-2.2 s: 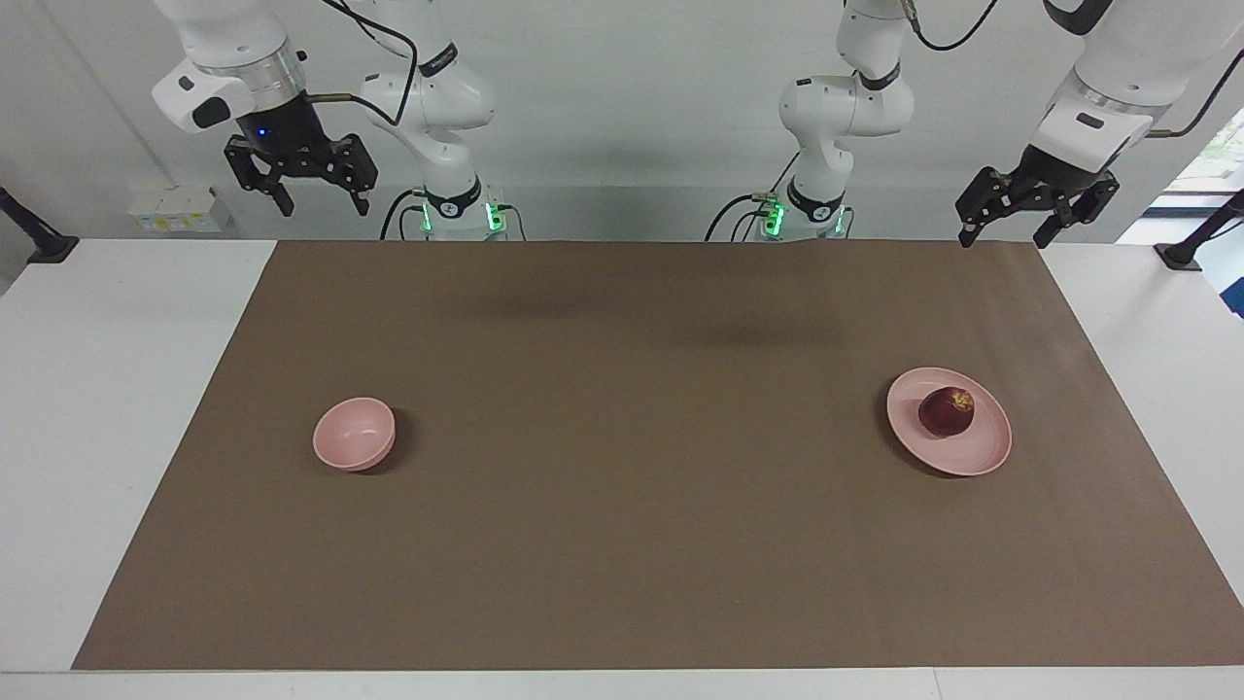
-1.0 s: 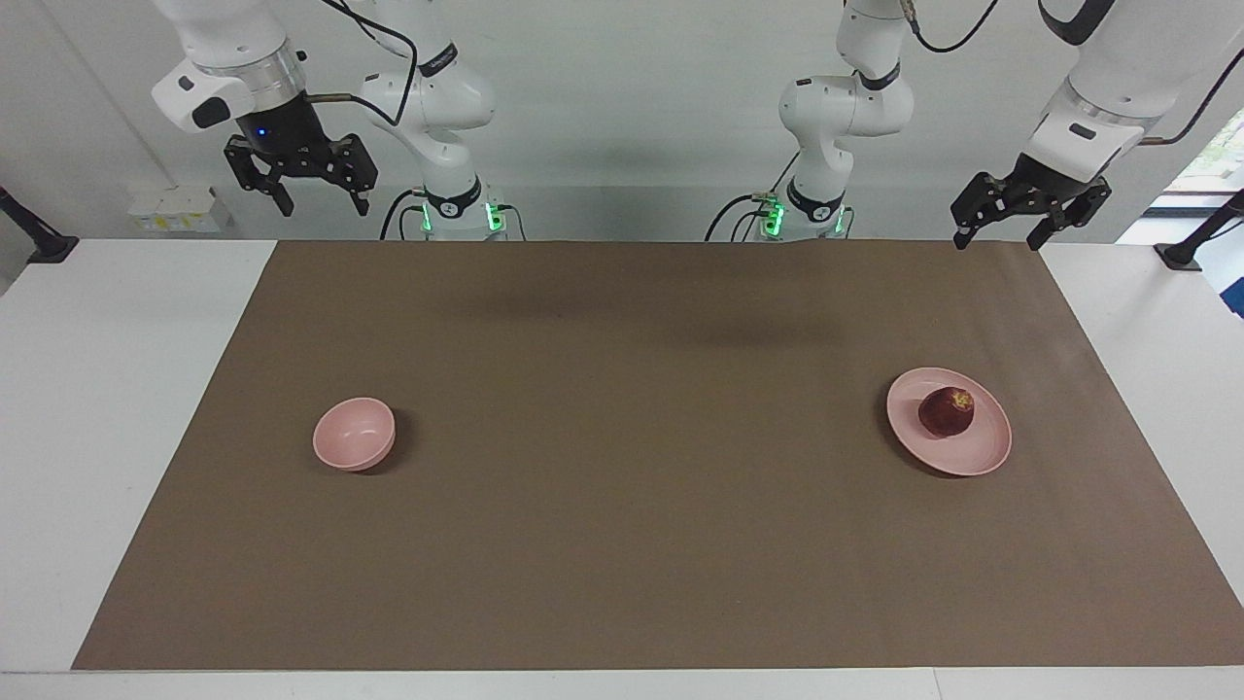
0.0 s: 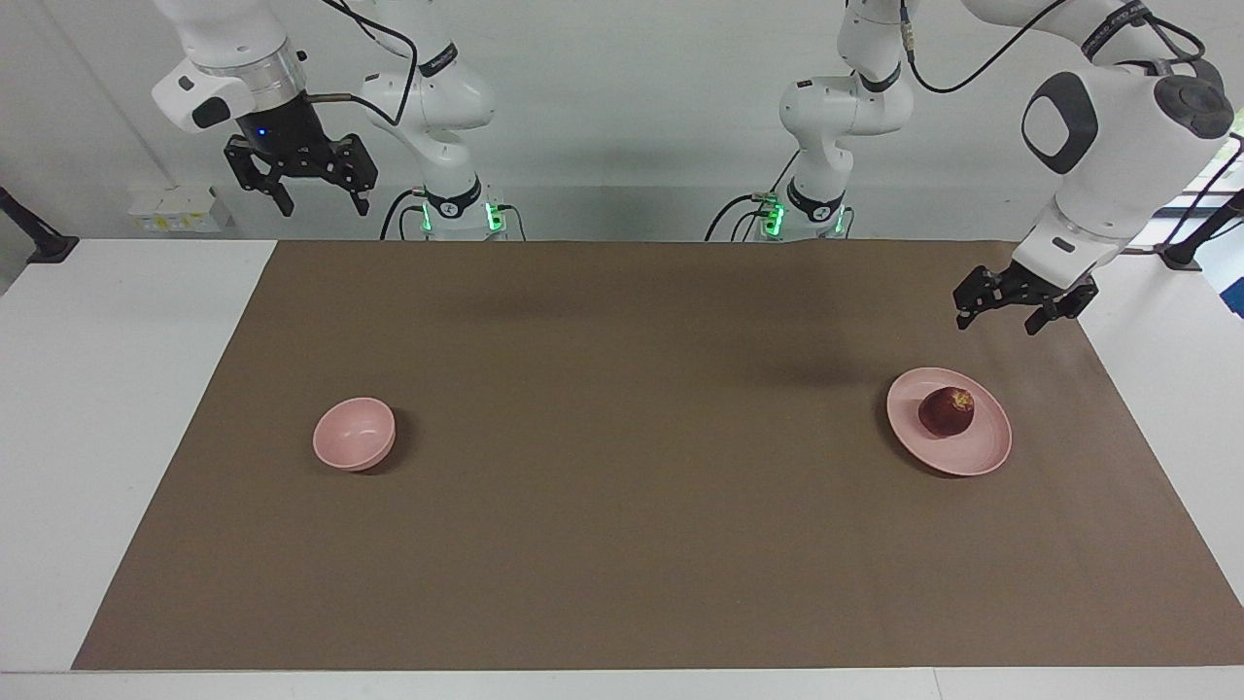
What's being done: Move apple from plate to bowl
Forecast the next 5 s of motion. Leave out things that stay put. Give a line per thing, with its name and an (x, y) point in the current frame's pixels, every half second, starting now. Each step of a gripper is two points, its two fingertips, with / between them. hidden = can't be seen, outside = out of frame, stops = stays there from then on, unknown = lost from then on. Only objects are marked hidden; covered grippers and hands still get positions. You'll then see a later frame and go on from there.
red apple: (947, 410) (947, 410) (947, 410) (948, 410) (949, 406) (962, 388) (934, 361) (861, 340) (778, 319) (709, 287) (659, 273)
robot's left gripper: (964, 325)/(1028, 329) (941, 384)/(1001, 391) (927, 406)/(982, 412) (922, 410)/(968, 415) (926, 403)/(969, 406) (935, 387)/(980, 389) (899, 360)/(936, 348) (795, 344)/(822, 323) (750, 321)/(768, 300) (672, 293)/(683, 261) (605, 276)/(616, 242)
robot's right gripper: (291, 210)/(360, 211) (291, 210)/(360, 211) (291, 210)/(360, 211) (291, 210)/(360, 211) (291, 210)/(360, 211) (291, 210)/(360, 211) (292, 209)/(362, 210) (308, 183)/(374, 176) (306, 191)/(359, 169) (376, 202)/(416, 168) (412, 210)/(440, 171)

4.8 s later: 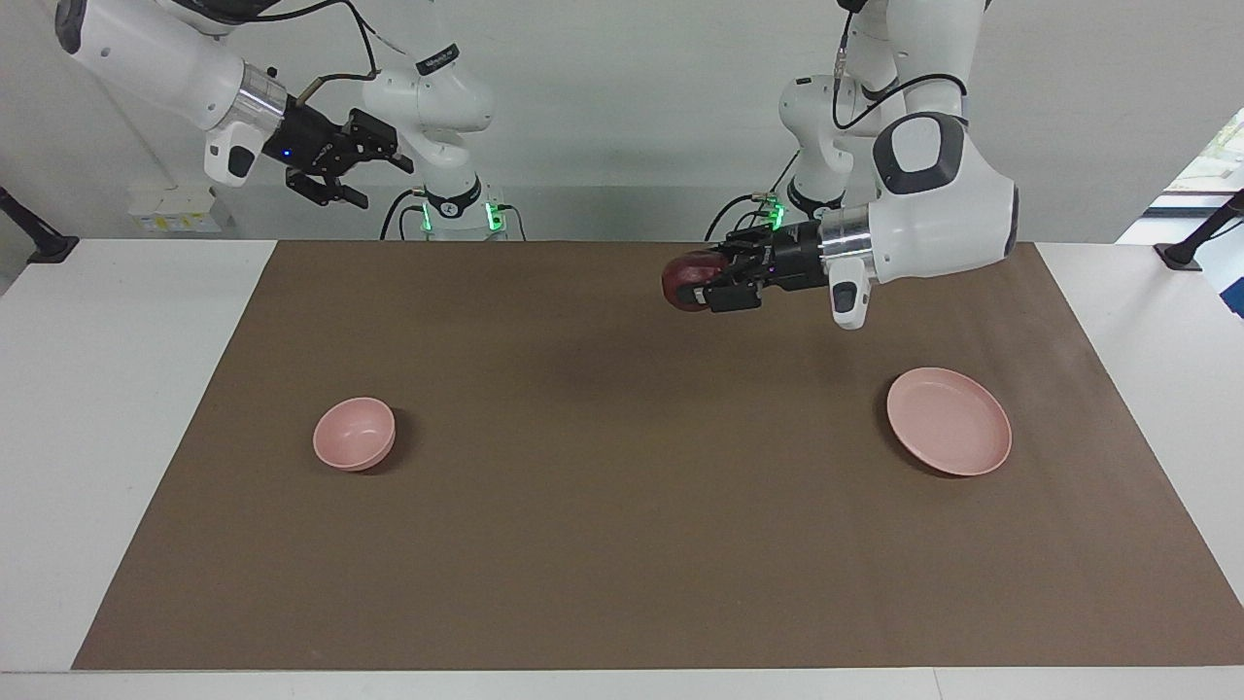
red apple: (694, 282) (594, 257) (588, 248) (535, 215) (517, 203) (503, 193) (498, 192) (489, 201) (469, 225) (427, 273) (378, 337)
robot's left gripper: (626, 281)/(636, 247) (581, 274)/(590, 237) (548, 250)/(551, 211) (514, 225)/(521, 190) (494, 211)/(502, 176) (490, 207)/(497, 173) (485, 203)/(493, 170) (484, 204)/(492, 171) (503, 224)/(515, 190) (555, 276)/(575, 252) (650, 328)/(678, 307)
robot's right gripper: (401, 205)/(432, 168) (436, 218)/(456, 179) (461, 230)/(475, 190) (475, 230)/(488, 191) (489, 228)/(504, 188) (493, 215)/(506, 176) (496, 212)/(508, 179) (494, 213)/(508, 182) (455, 247)/(479, 224) (388, 297)/(426, 283) (351, 355)/(402, 343)

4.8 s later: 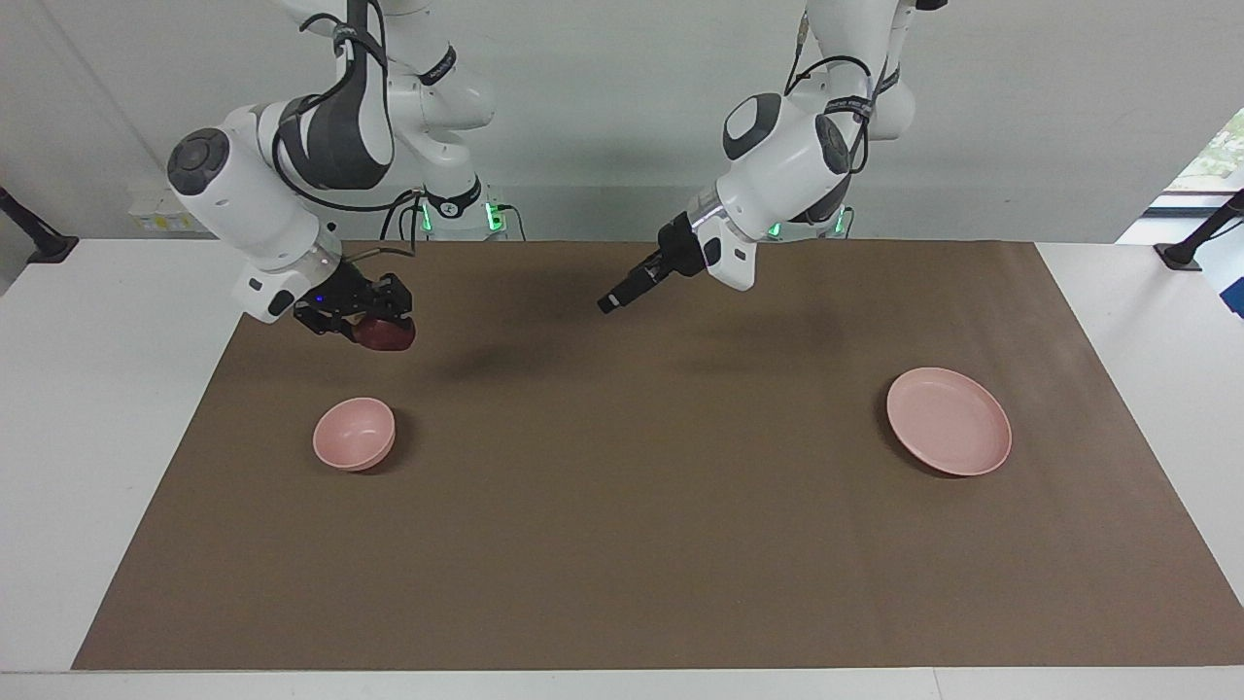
red apple: (383, 327) (369, 356) (331, 377) (313, 402) (343, 430) (352, 439) stops
robot's left gripper: (613, 313)/(638, 292) (709, 341)/(742, 322) (810, 340)/(858, 329) (889, 329)/(948, 323) (953, 313)/(1014, 306) (950, 312)/(1011, 305) (952, 292)/(1016, 291) (960, 271)/(1027, 271) (966, 260)/(1033, 260) stops
robot's right gripper: (357, 342)/(405, 331) (334, 366)/(388, 354) (261, 370)/(321, 363) (309, 438)/(363, 423) (311, 439)/(363, 424) (323, 448)/(373, 434) (324, 447)/(373, 433) (312, 446)/(374, 429) (298, 382)/(367, 375) (289, 305)/(359, 303) (245, 253)/(317, 256)

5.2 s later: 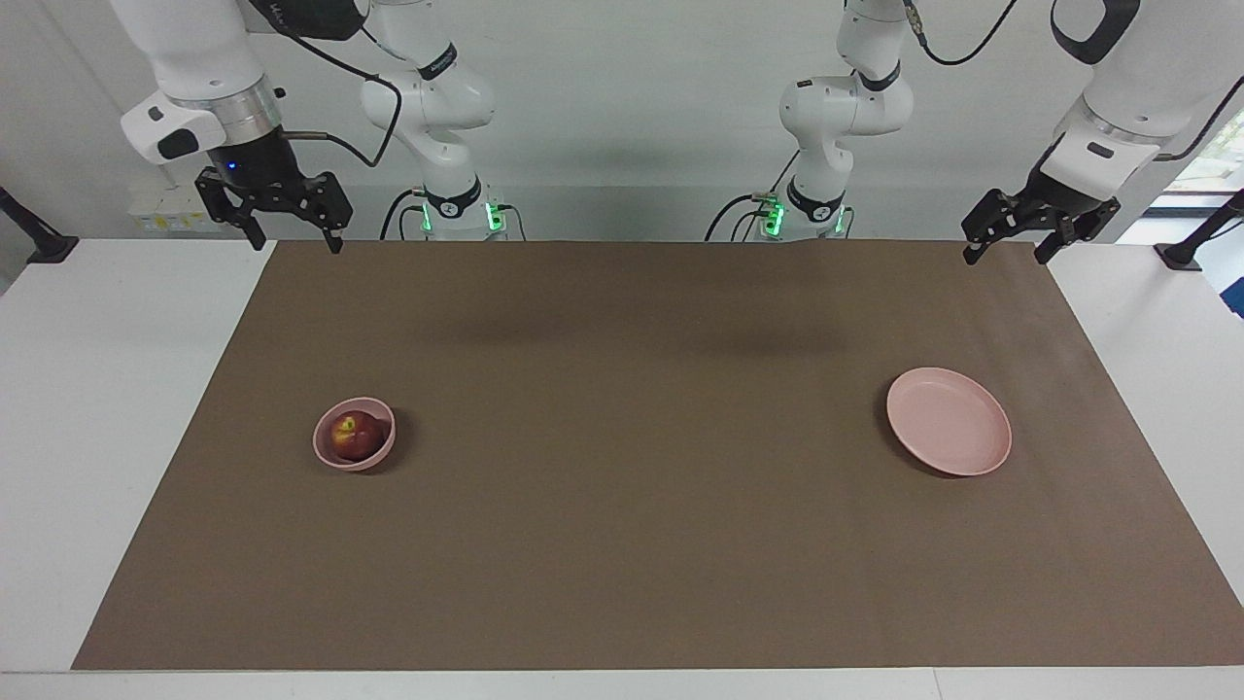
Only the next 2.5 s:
robot's right gripper: (262, 244)/(334, 248) (291, 207)/(361, 211) (299, 208)/(369, 212) (277, 202)/(347, 204) stops

